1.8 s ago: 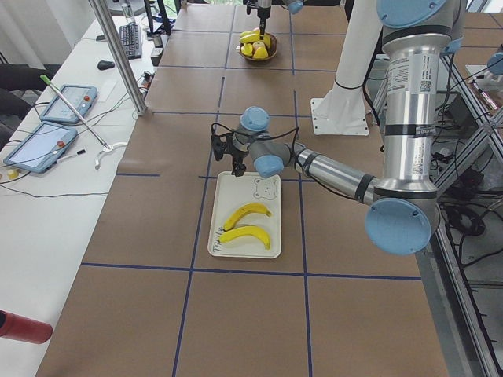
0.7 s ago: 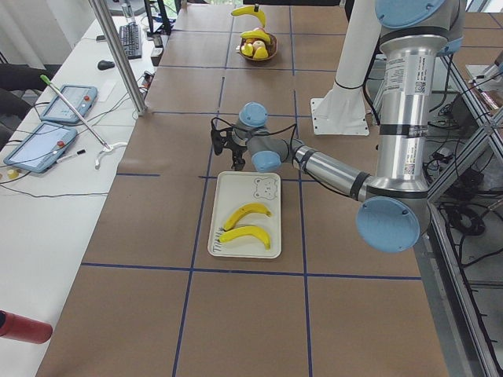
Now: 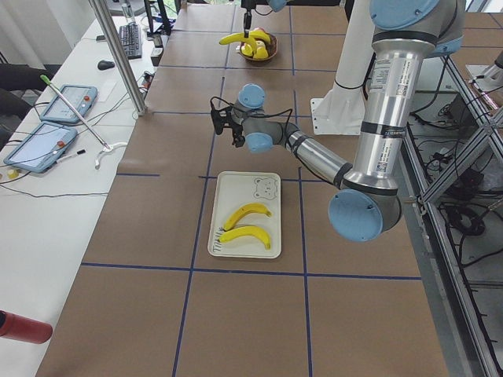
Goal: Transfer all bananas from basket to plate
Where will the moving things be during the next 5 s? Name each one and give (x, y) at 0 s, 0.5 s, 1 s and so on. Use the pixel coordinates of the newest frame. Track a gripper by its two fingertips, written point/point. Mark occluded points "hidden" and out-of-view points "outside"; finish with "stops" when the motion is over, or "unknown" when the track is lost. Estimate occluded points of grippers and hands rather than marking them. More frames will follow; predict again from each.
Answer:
yellow banana: (240, 39) (242, 56) (248, 69) (258, 75) (261, 75) (263, 75) (263, 78) (256, 105) (248, 132) (243, 156) (242, 175)
robot's left gripper: (234, 143)/(228, 123) (241, 115)/(235, 95) (243, 98)/(238, 77) (250, 85)/(246, 65) (256, 82)/(252, 62) (255, 82)/(252, 63) (256, 80)/(255, 71) (255, 84)/(253, 76) (238, 119)/(237, 112) (237, 163)/(235, 156) (240, 188)/(238, 181)
robot's right gripper: (246, 38)/(245, 37) (248, 55)/(246, 55) (259, 69)/(257, 69) (266, 72)/(263, 73) (268, 72)/(265, 72) (269, 71)/(267, 72) (271, 72)/(268, 73) (274, 66)/(268, 68) (272, 62)/(266, 64) (270, 61)/(265, 63) (268, 60)/(264, 62)

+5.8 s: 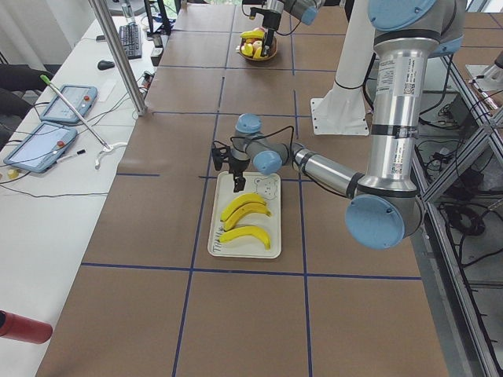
yellow banana: (256, 36) (256, 36) (256, 36) (256, 36) (256, 36) (256, 36) (256, 36) (256, 36) (257, 33) (258, 29) (255, 20)
robot's left gripper: (236, 192)/(231, 174) (238, 154)/(233, 135) (238, 139)/(232, 120) (242, 132)/(235, 114) (246, 127)/(239, 108) (246, 124)/(239, 105) stops
robot's right gripper: (264, 55)/(261, 56) (257, 42)/(258, 39) (255, 34)/(257, 25) (255, 34)/(257, 23) (254, 36)/(257, 24) (256, 37)/(259, 25) (257, 38)/(259, 27) (258, 37)/(259, 29) (259, 35)/(259, 31) (261, 27)/(261, 22) (257, 15)/(257, 12)

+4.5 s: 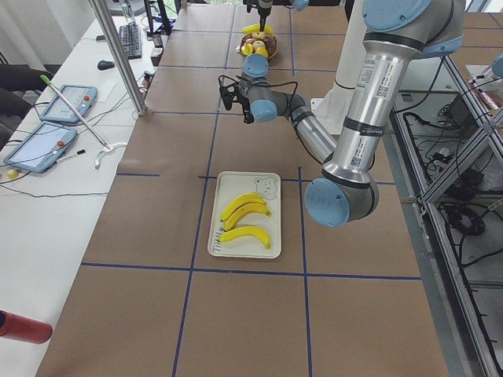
yellow banana: (258, 29) (255, 20) (251, 23) (248, 51) (258, 62) (269, 70) (269, 77) (264, 83) (258, 90) (253, 117) (250, 158)
robot's left gripper: (245, 121)/(239, 103) (245, 121)/(239, 102) (245, 113)/(239, 94) (249, 97)/(241, 78) (254, 85)/(246, 66) (261, 81)/(253, 62) (263, 78)/(257, 62) (262, 75)/(259, 67) (257, 81)/(254, 74) (245, 119)/(242, 113) (241, 163)/(238, 157)
robot's right gripper: (261, 27)/(261, 22) (257, 14)/(257, 12) (248, 21)/(248, 21) (256, 56)/(256, 56) (270, 68)/(268, 69) (274, 69)/(273, 70) (275, 69)/(273, 70) (276, 67)/(274, 69) (276, 61)/(273, 65) (269, 57)/(267, 60) (266, 56)/(264, 57)

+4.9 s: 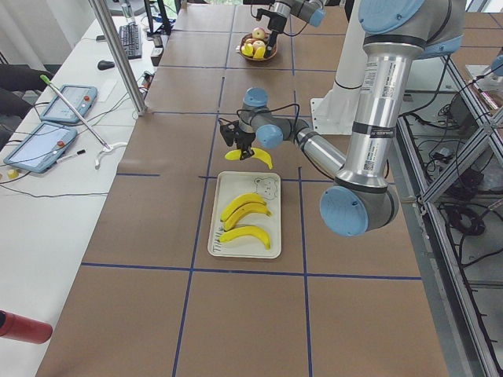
yellow banana: (250, 156) (248, 174) (248, 182) stops
robot's left gripper: (242, 157)/(239, 151) (239, 180)/(236, 174) (238, 182)/(230, 168) (223, 183)/(220, 165) (196, 209)/(201, 191) (199, 260)/(207, 233) (225, 283)/(229, 252) (236, 273)/(237, 243) stops
robot's right gripper: (266, 56)/(264, 58) (266, 54)/(264, 56) (261, 51)/(261, 53) (247, 41)/(248, 37) (238, 19)/(235, 12) outside outside outside outside outside outside

